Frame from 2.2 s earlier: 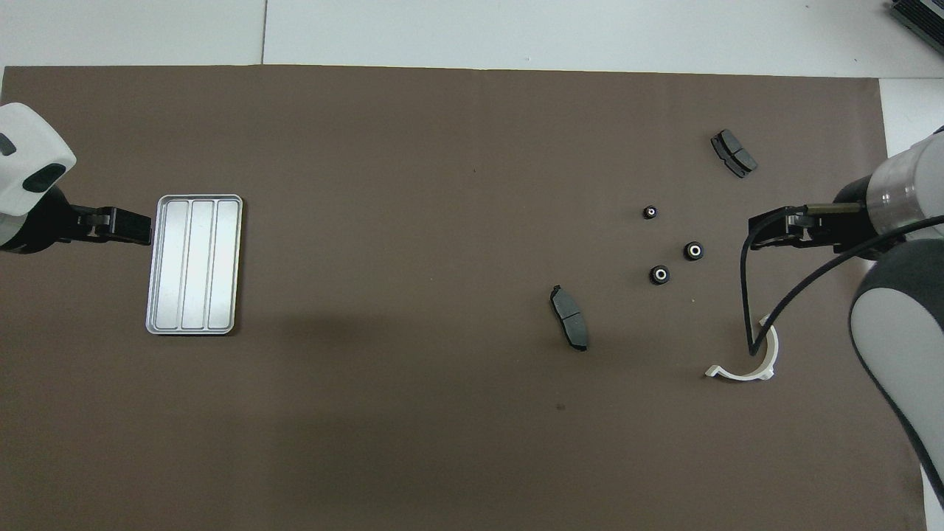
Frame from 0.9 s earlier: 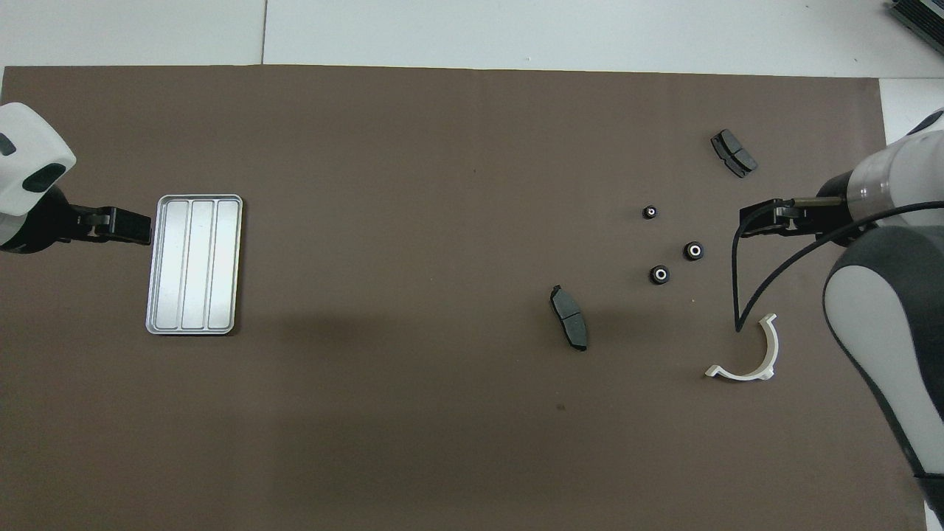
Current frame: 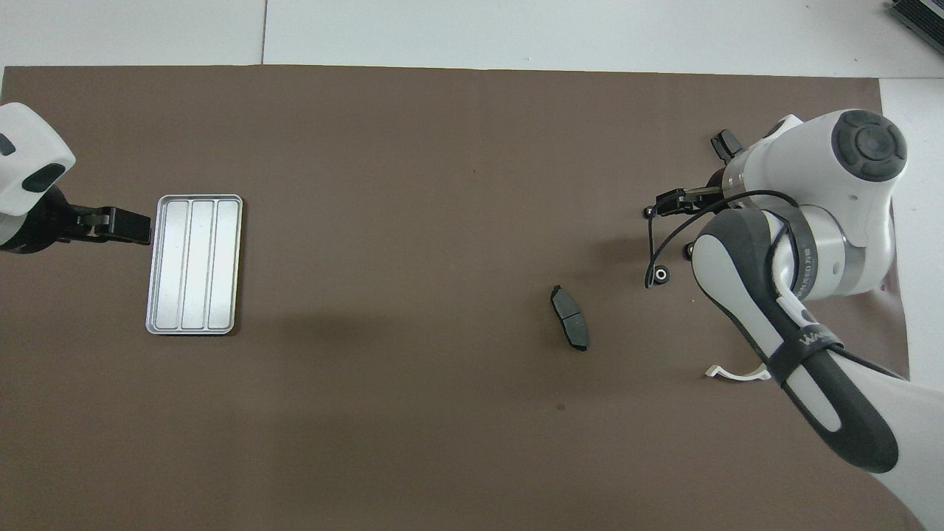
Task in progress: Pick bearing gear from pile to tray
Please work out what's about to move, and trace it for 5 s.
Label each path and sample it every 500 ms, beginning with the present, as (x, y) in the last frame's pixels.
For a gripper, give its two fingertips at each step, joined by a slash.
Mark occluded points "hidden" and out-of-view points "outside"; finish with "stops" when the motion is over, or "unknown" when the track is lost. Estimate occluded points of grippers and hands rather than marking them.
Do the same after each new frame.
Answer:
robot's left gripper: (138, 232)/(62, 231) (138, 232)/(62, 231) (138, 233)/(62, 231) (141, 237)/(66, 235) (143, 240)/(67, 238) (166, 230)/(91, 228) (247, 225)/(177, 227) (240, 216)/(171, 220) (253, 207)/(187, 214) (255, 207)/(189, 215) (261, 208)/(195, 216)
robot's right gripper: (720, 205)/(665, 208) (681, 204)/(632, 209) (669, 207)/(630, 211) (657, 208)/(640, 210) (650, 203)/(638, 204) (584, 207)/(570, 207) (500, 225)/(486, 226) (446, 254)/(433, 255) (431, 258)/(418, 259) (432, 268)/(417, 269) (460, 241)/(407, 243)

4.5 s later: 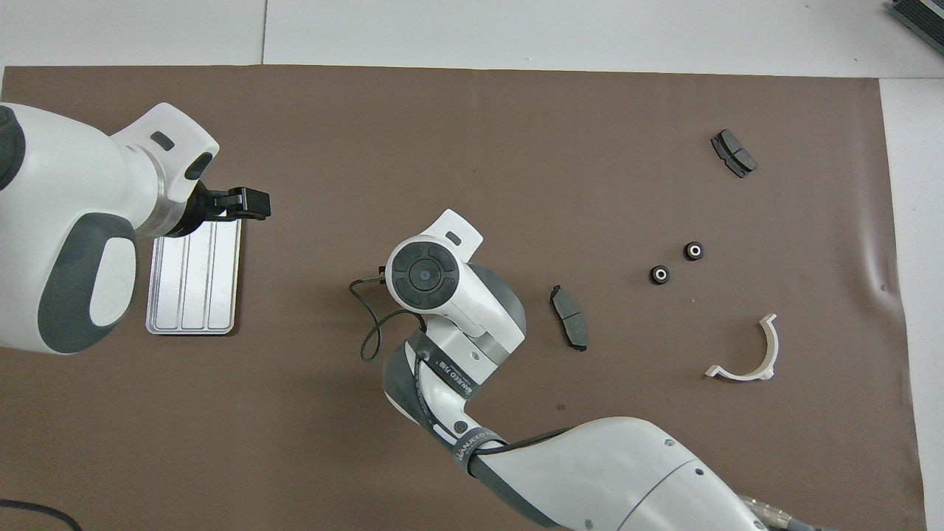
robot's left gripper: (255, 207)/(189, 215) (261, 208)/(196, 216) (353, 213)/(293, 224) (444, 230)/(391, 241) (438, 225)/(393, 236) (435, 236)/(395, 247) (433, 247)/(400, 255) (435, 254)/(407, 260) (432, 256)/(409, 262) (430, 259)/(412, 264) (429, 263)/(415, 266)
robot's right gripper: (433, 268)/(417, 269) (461, 241)/(407, 243) (564, 217)/(509, 214) (650, 233)/(596, 233) (689, 258)/(638, 261) (687, 272)/(635, 275) (682, 274)/(642, 277) (669, 275)/(650, 276) (655, 260)/(636, 262) (618, 247)/(598, 249) (591, 250)/(572, 251)

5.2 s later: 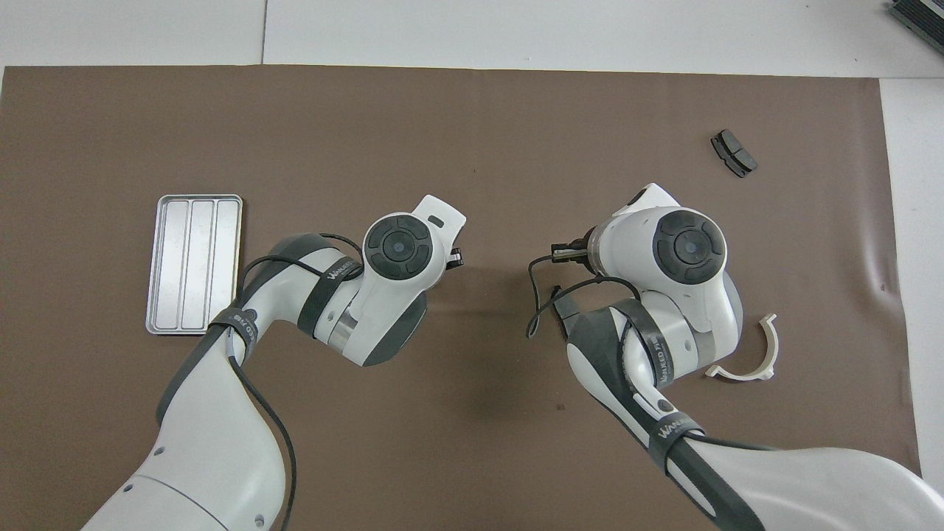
small black bearing gear: hidden hidden hidden (207, 221) (184, 248) (187, 251) hidden (187, 251) stops
robot's left gripper: (429, 263)/(416, 266) (428, 262)/(415, 265) (344, 205)/(331, 210) (186, 206)/(172, 210) (189, 237)/(162, 243) (253, 209)/(215, 219) (428, 238)/(388, 249) (453, 256)/(416, 263) (449, 257)/(417, 264) (446, 258)/(420, 263) (439, 258)/(425, 261)
robot's right gripper: (590, 249)/(570, 250) (582, 249)/(563, 251) (543, 252)/(523, 253) (463, 271)/(443, 272) (454, 274)/(427, 277) (490, 246)/(437, 248) (605, 213)/(551, 210) (675, 222)/(622, 224) (710, 236)/(660, 240) (724, 248)/(676, 253) (705, 245)/(685, 247)

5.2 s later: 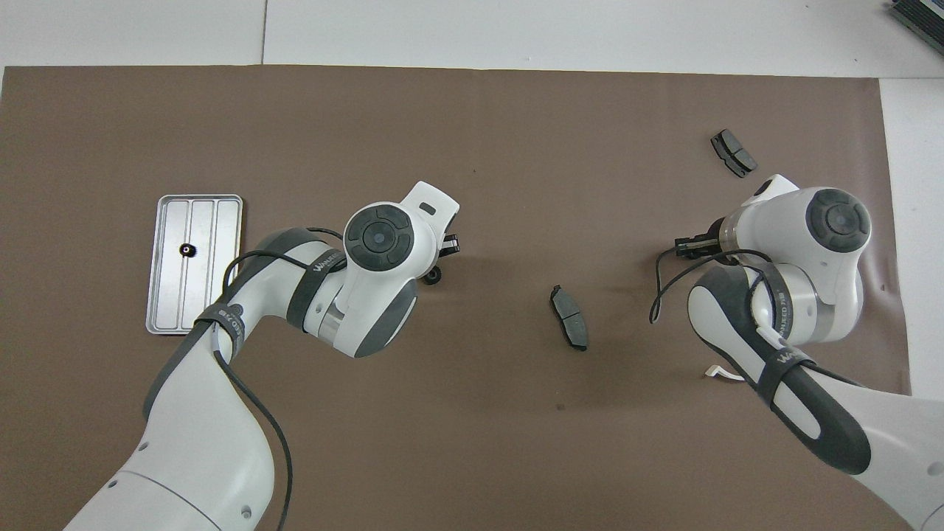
large black bearing gear: (431, 274) (431, 274) hidden hidden hidden (301, 228) (190, 237) (202, 268) (214, 274) (214, 274) hidden
robot's left gripper: (428, 249)/(418, 252) (428, 246)/(410, 250) (442, 265)/(419, 270) (440, 267)/(421, 272) (436, 264)/(417, 268) (296, 207)/(277, 212) (186, 225)/(165, 229) (210, 260)/(189, 263) (217, 263)/(191, 267) (255, 226)/(214, 236) (416, 237)/(374, 247)
robot's right gripper: (703, 245)/(685, 247) (670, 231)/(651, 233) (638, 227)/(619, 228) (640, 227)/(620, 227) (633, 226)/(613, 227) (573, 239)/(554, 240) (474, 265)/(454, 265) (457, 266)/(436, 267) (486, 244)/(434, 244) (588, 189)/(531, 177) (707, 184)/(641, 170)

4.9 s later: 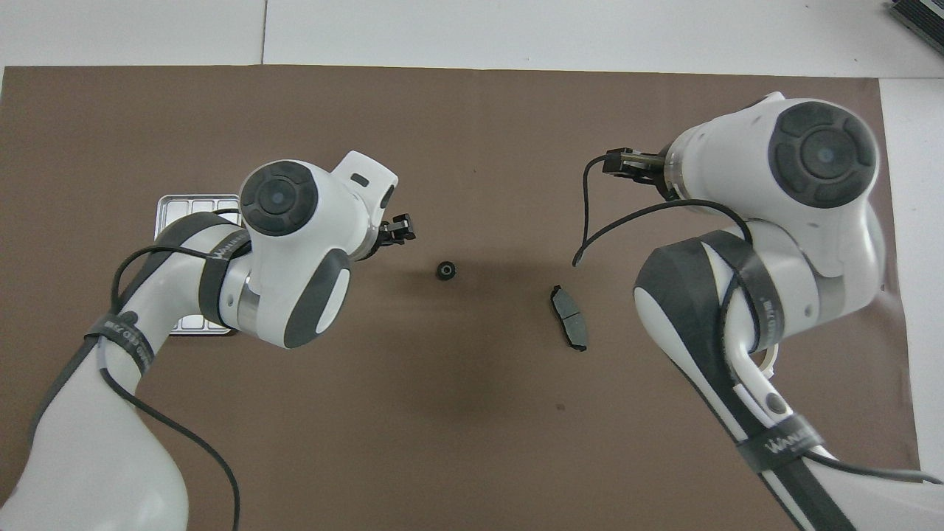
large black bearing gear: (445, 270) (445, 270) (445, 270) hidden hidden hidden hidden hidden (244, 214) (148, 243) (159, 274)
robot's left gripper: (402, 234)/(360, 244) (458, 243)/(421, 249) (455, 241)/(420, 246) (459, 254)/(426, 258) (459, 256)/(430, 259) (456, 258)/(432, 260) (454, 260)/(436, 262) (408, 229)/(389, 232) (246, 200)/(226, 201) (150, 236)/(130, 235) (168, 265)/(148, 263)
robot's right gripper: (693, 182)/(628, 168) (826, 217)/(748, 207) (852, 233)/(772, 223) (846, 240)/(766, 231) stops

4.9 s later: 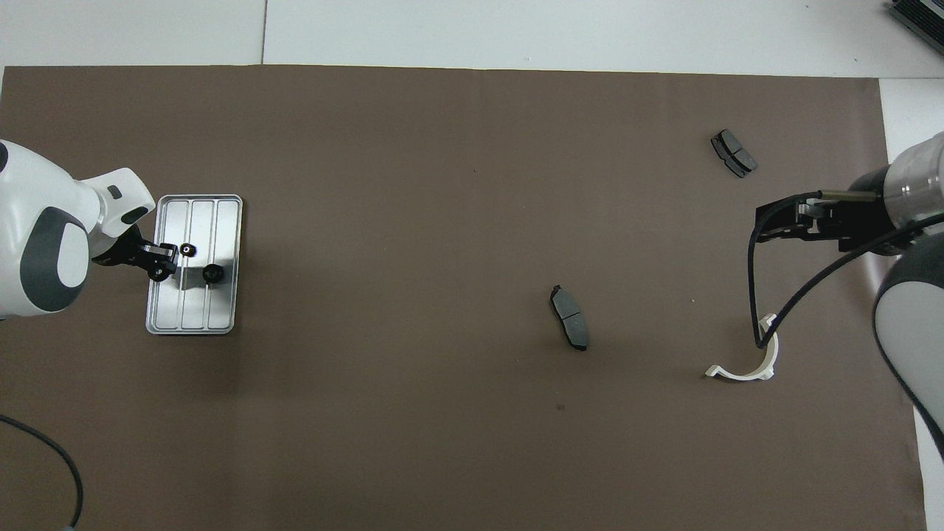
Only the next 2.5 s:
large black bearing gear: (158, 273) (172, 287) stops
robot's left gripper: (166, 263)/(147, 261) (181, 280)/(162, 278) (186, 257)/(136, 251) (141, 197)/(77, 197) (99, 201)/(22, 201) (104, 205)/(25, 204)

